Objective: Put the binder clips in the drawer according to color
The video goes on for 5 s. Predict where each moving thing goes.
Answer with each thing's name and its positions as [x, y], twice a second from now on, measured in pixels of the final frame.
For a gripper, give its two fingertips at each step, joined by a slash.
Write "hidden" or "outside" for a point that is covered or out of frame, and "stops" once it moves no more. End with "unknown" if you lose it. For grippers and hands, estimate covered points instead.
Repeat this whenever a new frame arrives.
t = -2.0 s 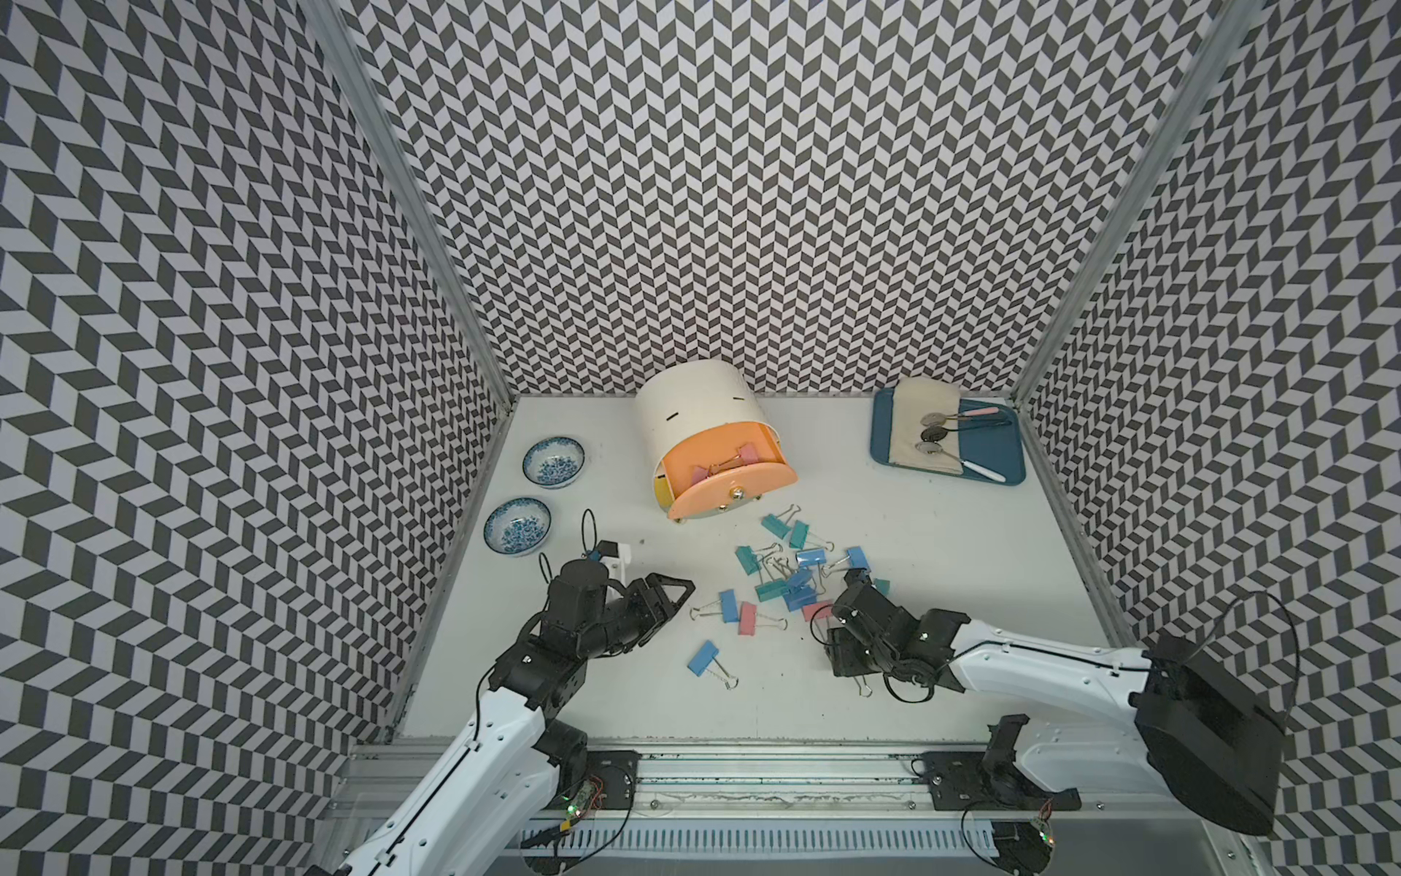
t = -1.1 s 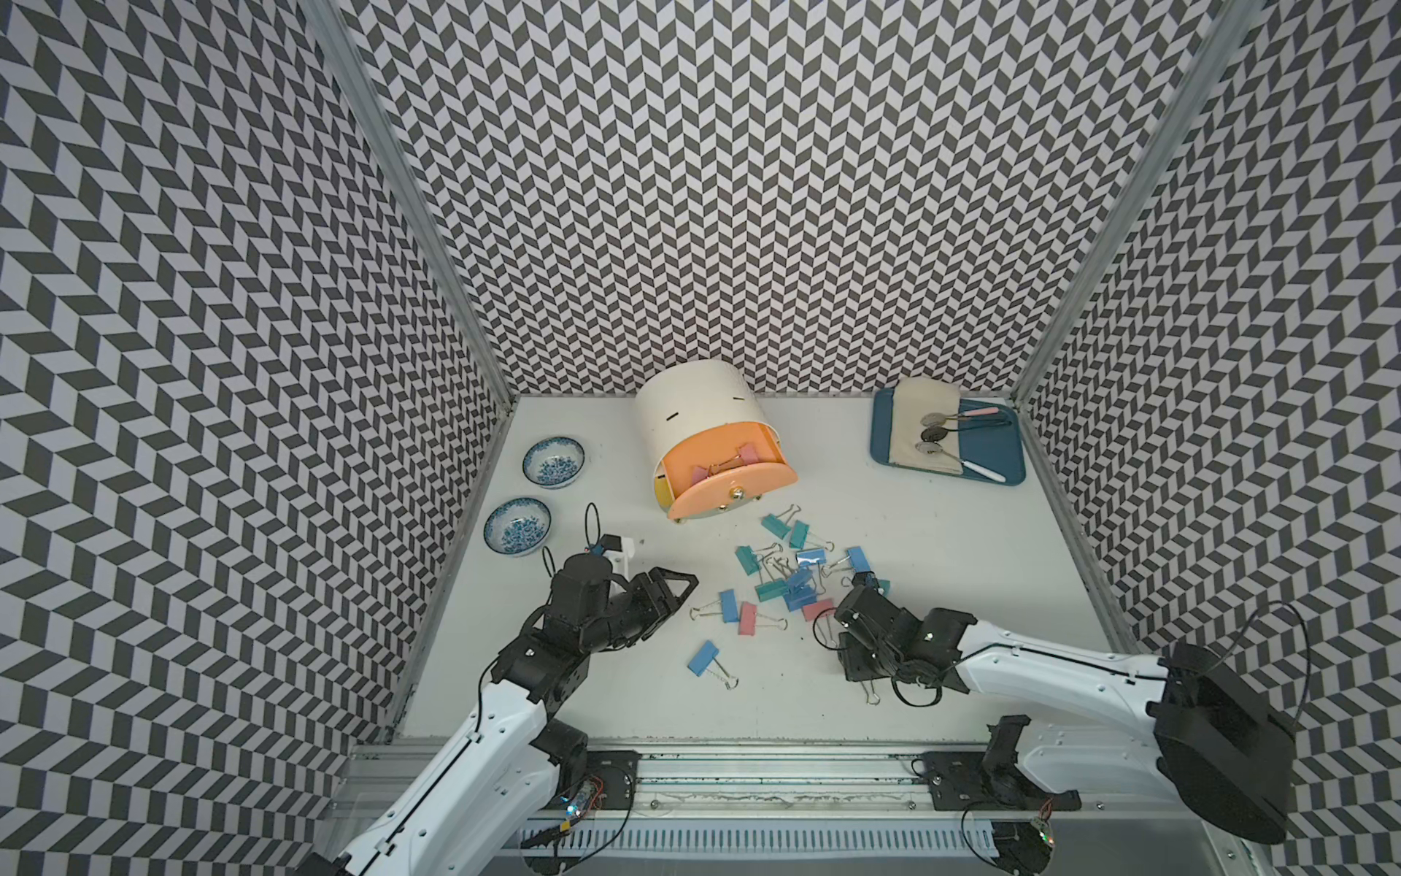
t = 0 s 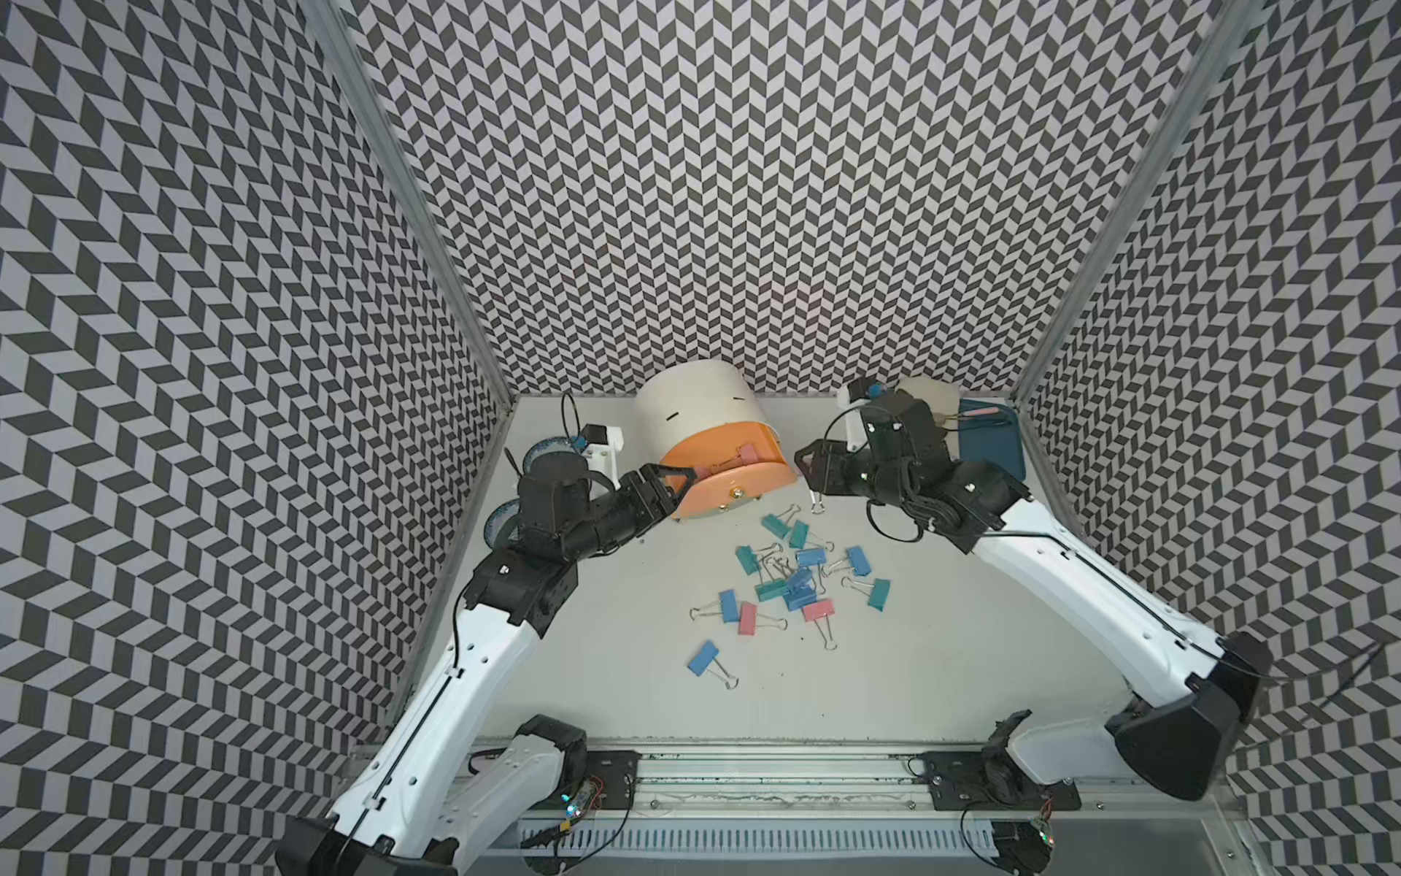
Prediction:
pink binder clip: [814, 482] [775, 438] [748, 417] [739, 418] [741, 435] [744, 450] stops
robot's left gripper: [673, 490]/[693, 474] [672, 475]/[691, 458] [667, 464]/[684, 446] [660, 461]/[676, 443] [657, 460]/[673, 442] [657, 461]/[672, 443] [648, 492]/[667, 475] [647, 564]/[666, 546] [654, 613]/[672, 594] [666, 628]/[683, 609] [666, 626]/[683, 607]
robot's right gripper: [800, 456]/[828, 458] [760, 415]/[785, 419] [735, 392]/[756, 400] [728, 390]/[748, 399] [725, 404]/[748, 412] [723, 403]/[754, 409] [775, 430]/[808, 431] [810, 528]/[843, 529] [808, 596]/[842, 594] [806, 612]/[841, 608] [795, 608]/[831, 601]

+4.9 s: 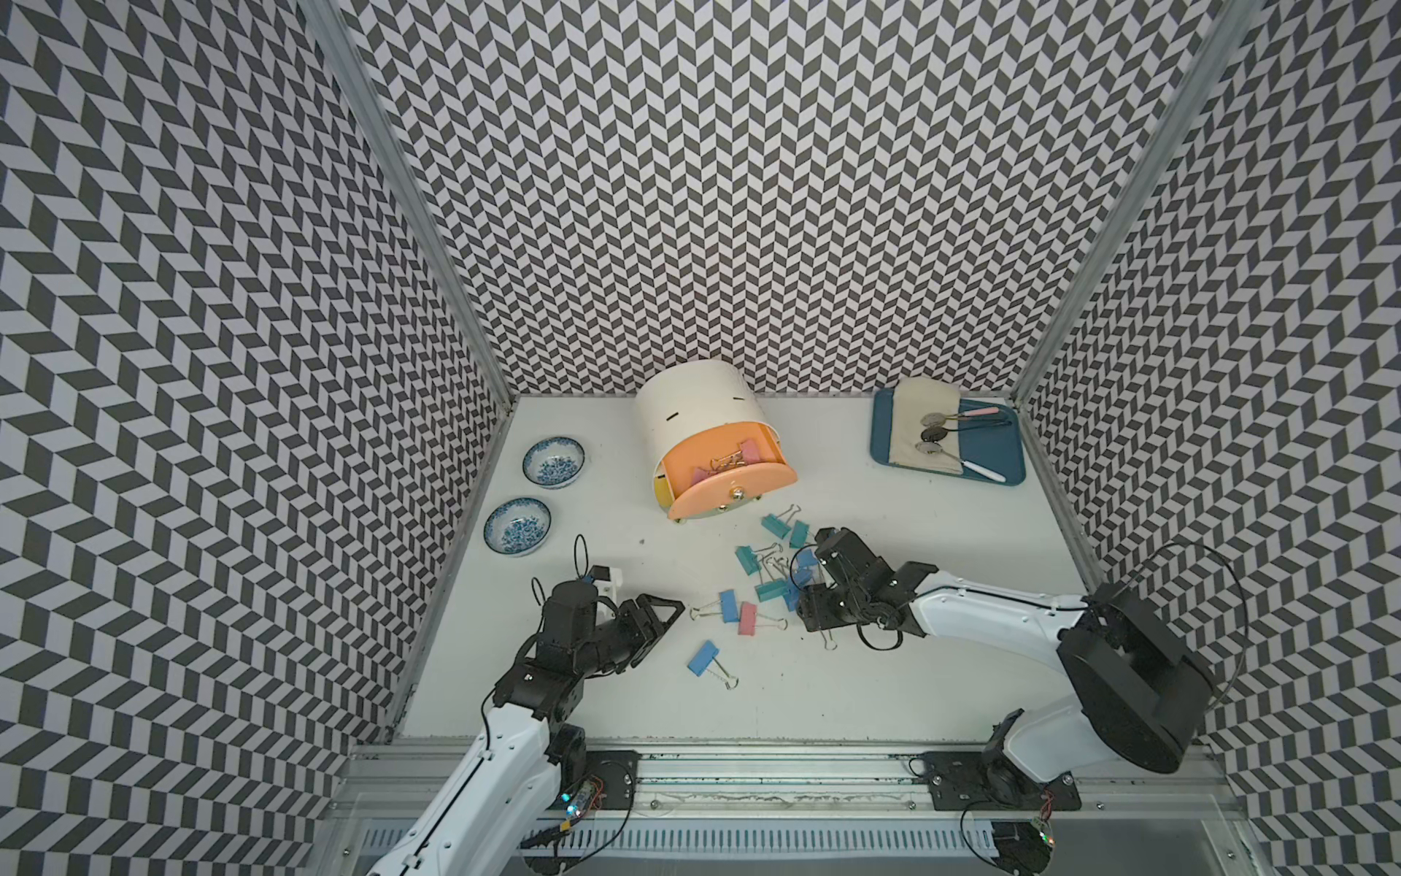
pink binder clip: [821, 618] [821, 618] [821, 618] [827, 618] [848, 558] [843, 470] [804, 419] [755, 414] [714, 415] [709, 446] [700, 466]
robot's left gripper: [666, 626]/[683, 607] [666, 626]/[683, 606] [667, 626]/[683, 606] [668, 604]/[684, 585] [661, 558]/[677, 540] [656, 485]/[674, 468] [668, 460]/[685, 443] [656, 450]/[671, 431] stops
robot's right gripper: [798, 610]/[833, 603] [795, 610]/[829, 601] [800, 609]/[829, 601] [808, 603]/[836, 596] [838, 545]/[866, 546] [836, 440]/[862, 444] [794, 387]/[815, 393] [721, 380]/[742, 383] [699, 395]/[722, 393] [701, 419]/[724, 414] [698, 413]/[733, 404]

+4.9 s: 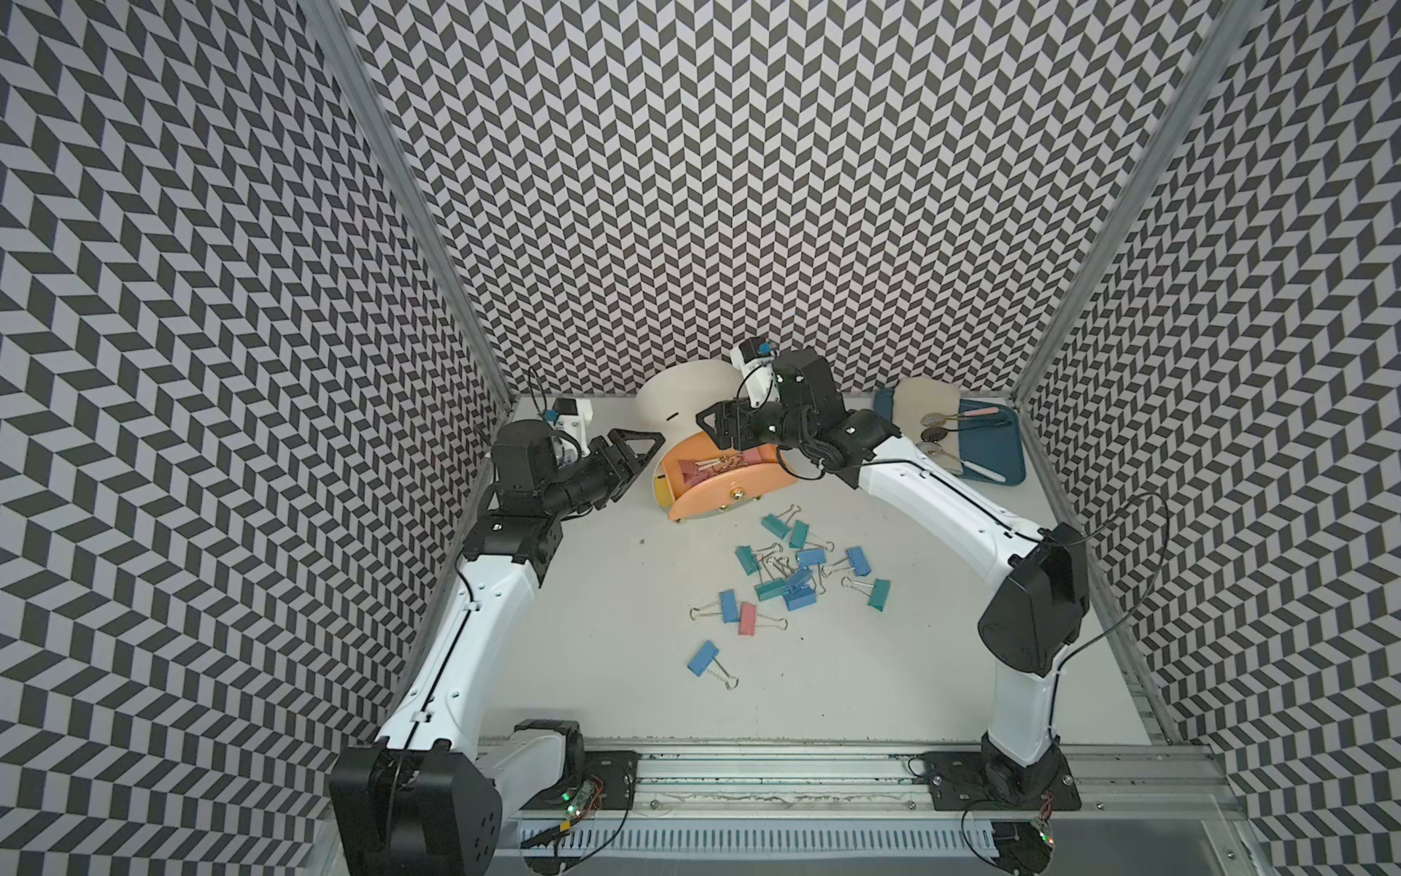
robot's left gripper: [648, 456]/[662, 438] [643, 461]/[659, 443] [637, 524]/[656, 507] [664, 590]/[684, 573] stops
robot's right gripper: [697, 418]/[731, 410] [720, 391]/[755, 383] [773, 479]/[804, 470] [778, 592]/[804, 581] [761, 635]/[787, 622] [745, 636]/[771, 621] [739, 634]/[765, 617] [738, 641]/[763, 624] [744, 667]/[768, 648] [744, 652]/[776, 629] [736, 638]/[772, 613]

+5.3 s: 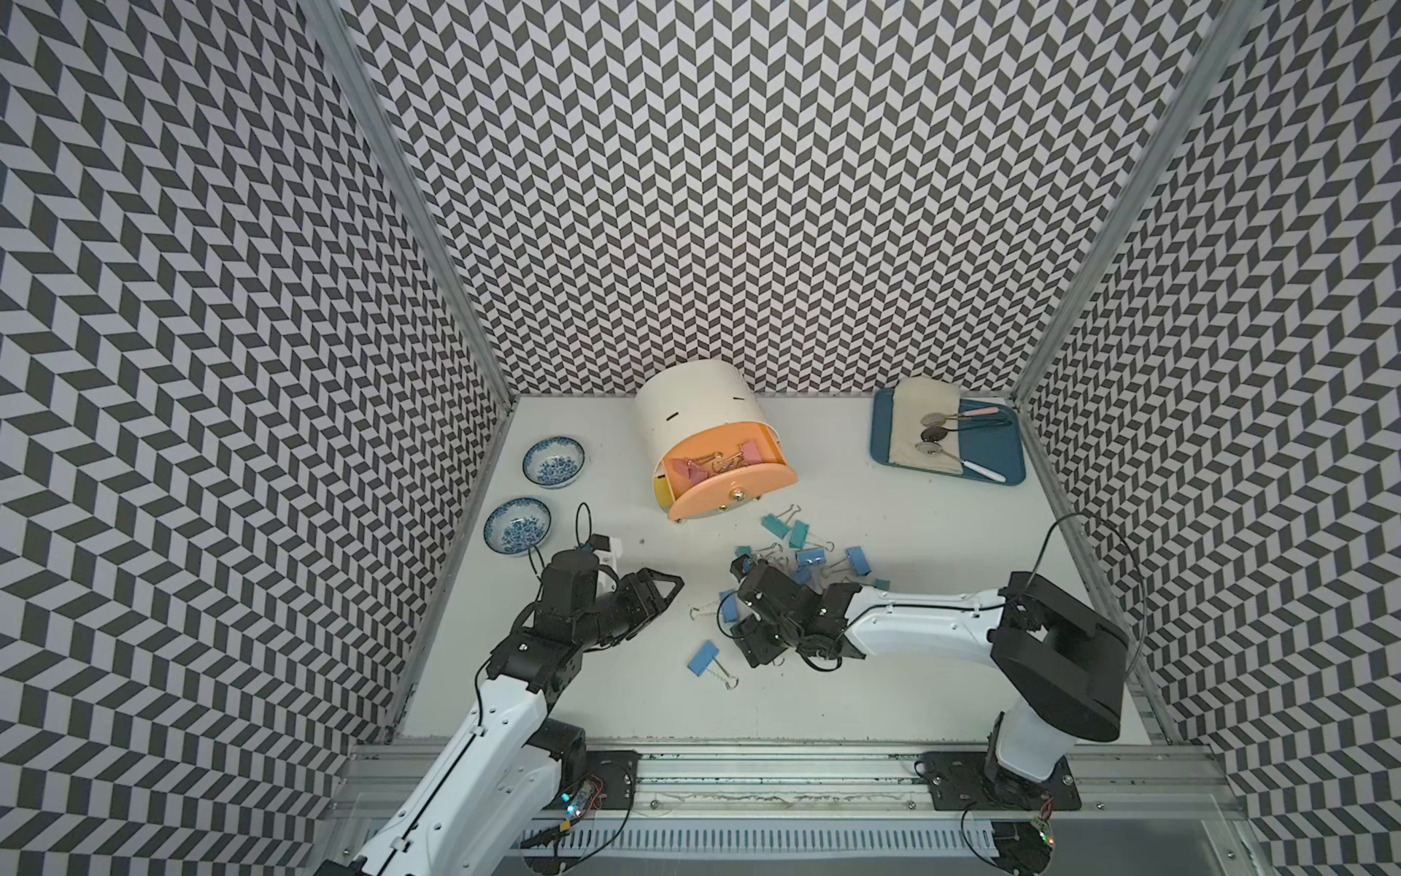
pink binder clip: [760, 639] [760, 639] [762, 639] [786, 582] [799, 505] [795, 422] [772, 409] [758, 412] [752, 424] [743, 438] [731, 449]
robot's left gripper: [661, 599]/[681, 582] [658, 598]/[679, 581] [659, 597]/[679, 579] [657, 541]/[677, 525] [656, 459]/[676, 442] [673, 436]/[689, 419] [665, 428]/[680, 410] [665, 428]/[679, 410] [664, 428]/[678, 410] [663, 428]/[678, 410] [653, 434]/[672, 417]
robot's right gripper: [736, 640]/[770, 615] [736, 641]/[766, 617] [741, 637]/[765, 618] [758, 603]/[784, 586] [804, 464]/[832, 460] [779, 406]/[801, 408] [753, 386]/[771, 390] [742, 399]/[761, 402] [736, 409]/[755, 409] stops

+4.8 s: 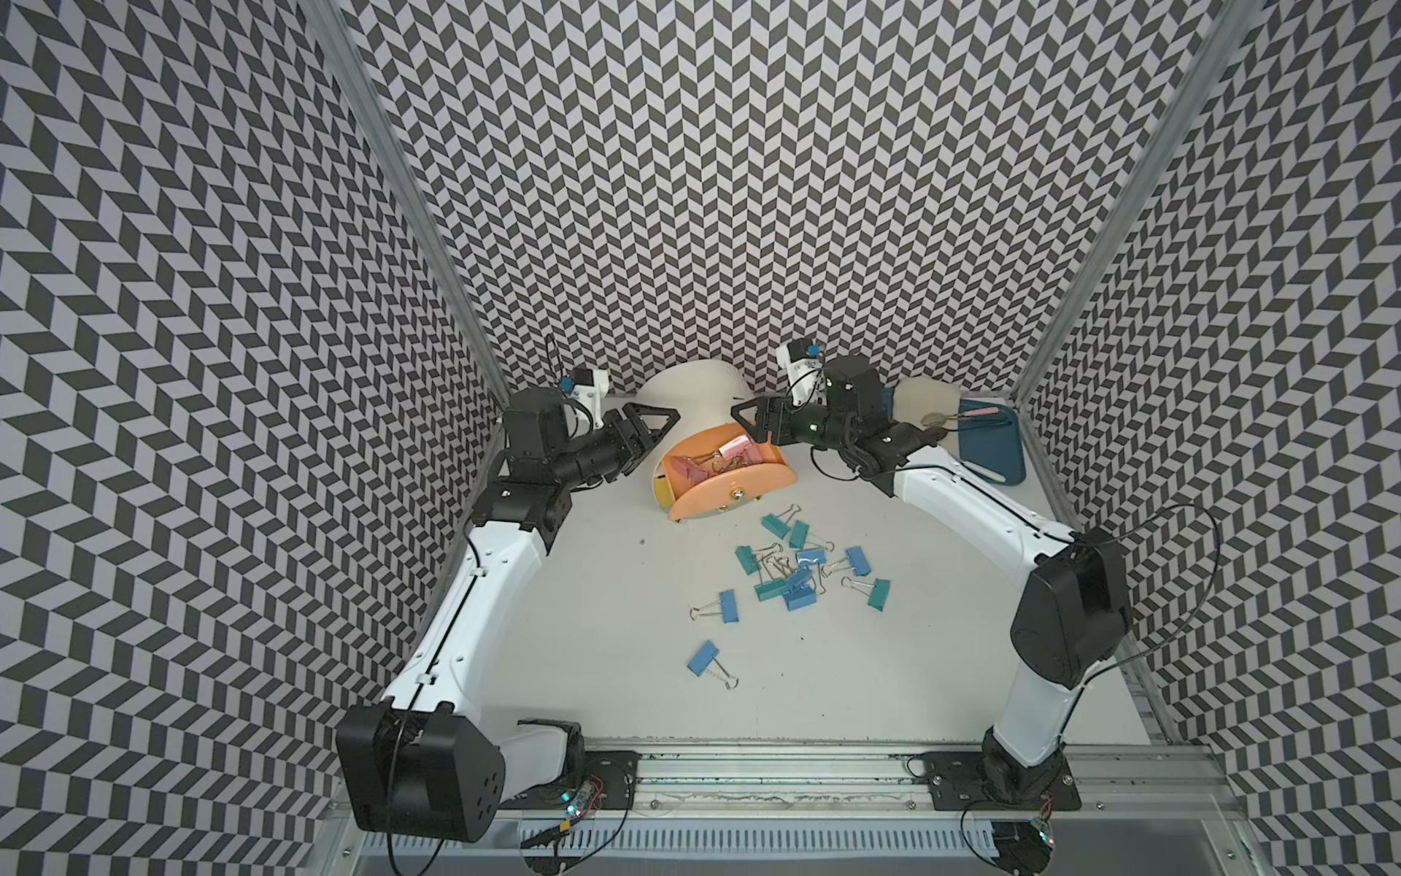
robot's left gripper: [661, 432]/[677, 414] [640, 446]/[661, 432] [651, 488]/[670, 477] [674, 511]/[677, 508] [682, 503]/[683, 503] [693, 514]/[693, 513] [696, 509]/[696, 509] [698, 495]/[699, 495] [698, 483]/[698, 483] [687, 475]/[687, 475] [683, 465]/[683, 465]
robot's right gripper: [732, 411]/[760, 408] [748, 417]/[773, 413] [766, 463]/[784, 459] [772, 489]/[780, 487] [770, 486]/[772, 486] [764, 484]/[765, 483] [759, 480]/[761, 480] [751, 470]/[753, 470] [739, 458]/[740, 458] [732, 453]/[733, 453] [729, 448]/[731, 448]

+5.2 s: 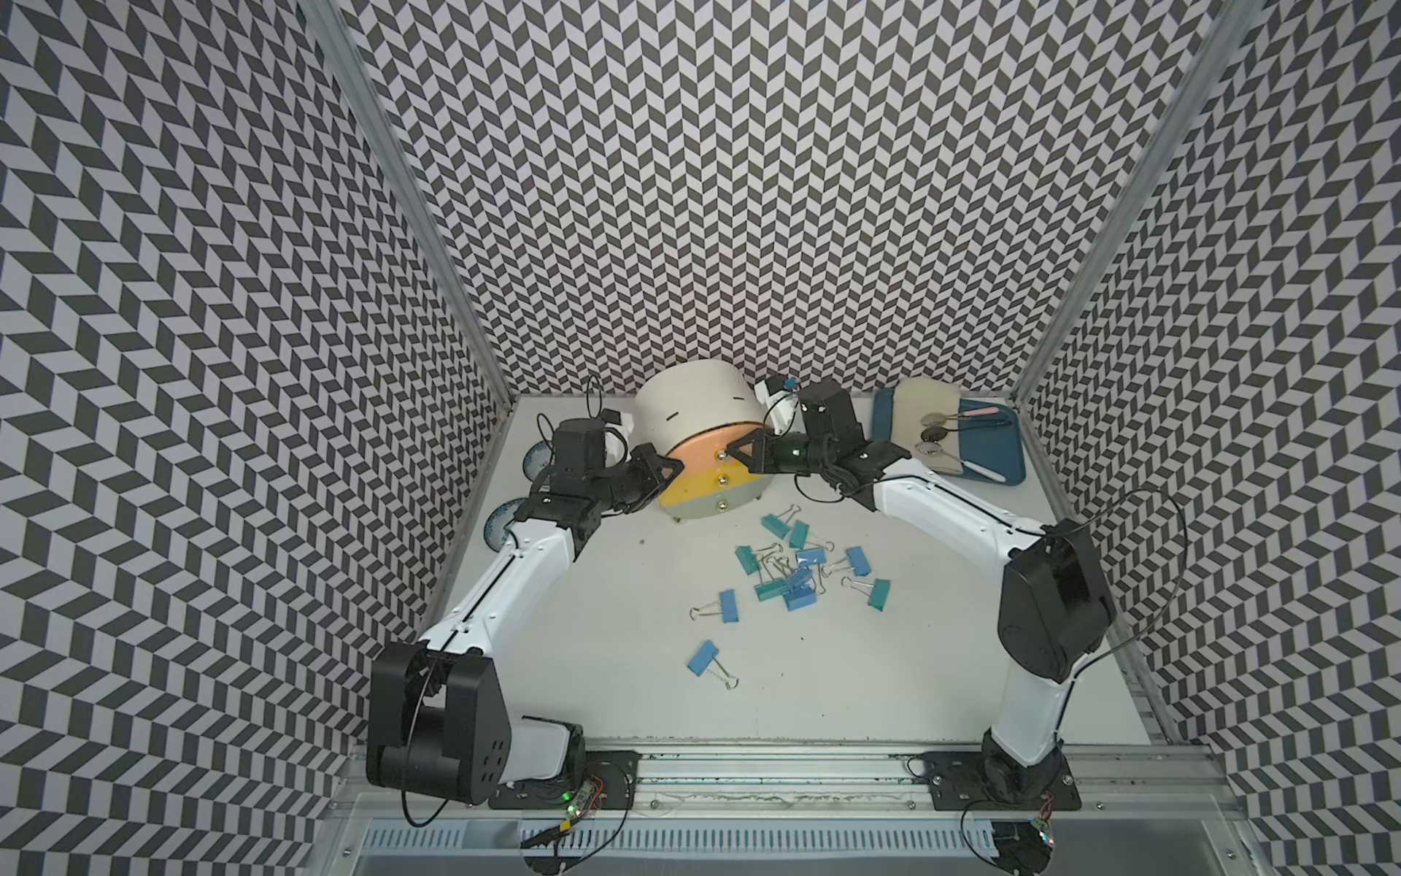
robot's left gripper: [682, 465]/[682, 465] [682, 465]/[683, 465] [679, 464]/[679, 464] [661, 497]/[670, 490] [647, 519]/[659, 509] stops
robot's right gripper: [729, 448]/[730, 448] [727, 443]/[729, 443] [741, 466]/[742, 466] [739, 484]/[753, 489] [727, 485]/[744, 494] [720, 477]/[735, 487] [726, 483]/[738, 495] [733, 467]/[739, 483] [734, 460]/[737, 476] [730, 470]/[733, 487] [722, 467]/[725, 484]

